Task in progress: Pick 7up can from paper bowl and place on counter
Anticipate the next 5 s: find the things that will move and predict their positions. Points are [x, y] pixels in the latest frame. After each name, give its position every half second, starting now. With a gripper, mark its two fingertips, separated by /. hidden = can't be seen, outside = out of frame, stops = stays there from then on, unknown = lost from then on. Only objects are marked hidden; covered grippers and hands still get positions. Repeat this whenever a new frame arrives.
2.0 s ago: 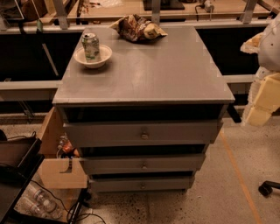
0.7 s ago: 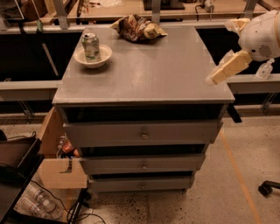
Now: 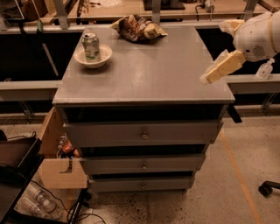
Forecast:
robot gripper: [202, 81]/[220, 25] [191, 76]/[210, 24] [166, 61]/[187, 21] [144, 49]/[169, 19] [132, 44]/[162, 18] [110, 51]/[138, 20] [104, 53]/[131, 21] [97, 52]/[117, 25] [90, 49]/[111, 26] [82, 50]/[104, 29] [75, 53]/[95, 35]

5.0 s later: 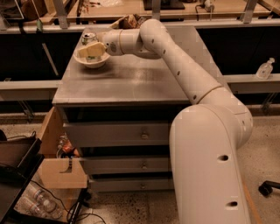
7up can: [91, 48] [89, 48] [87, 49] [90, 39] [93, 30] [99, 26] [109, 35] [121, 32] [117, 25] [114, 24] [124, 26]
robot gripper: [75, 53]/[95, 35] [75, 49]/[89, 38] [75, 48]/[86, 40] [77, 38]/[89, 30] [79, 28]/[93, 19] [83, 24]/[100, 15] [91, 32]/[113, 21] [103, 27]/[127, 16] [100, 20]/[121, 11] [97, 18]/[115, 12] [108, 19]/[126, 12]

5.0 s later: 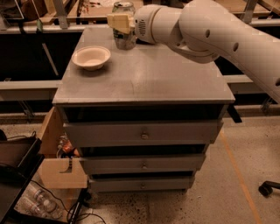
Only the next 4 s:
7up can: [124, 26] [136, 27] [153, 28] [160, 36] [158, 45] [157, 51] [156, 57] [155, 57] [154, 57]
robot gripper: [108, 19]/[126, 12] [119, 21]/[136, 15] [137, 23]/[153, 17] [145, 31]/[160, 25] [145, 39]/[159, 33] [144, 45]/[158, 39] [143, 51]/[157, 44] [142, 52]/[156, 44] [140, 53]/[155, 44]

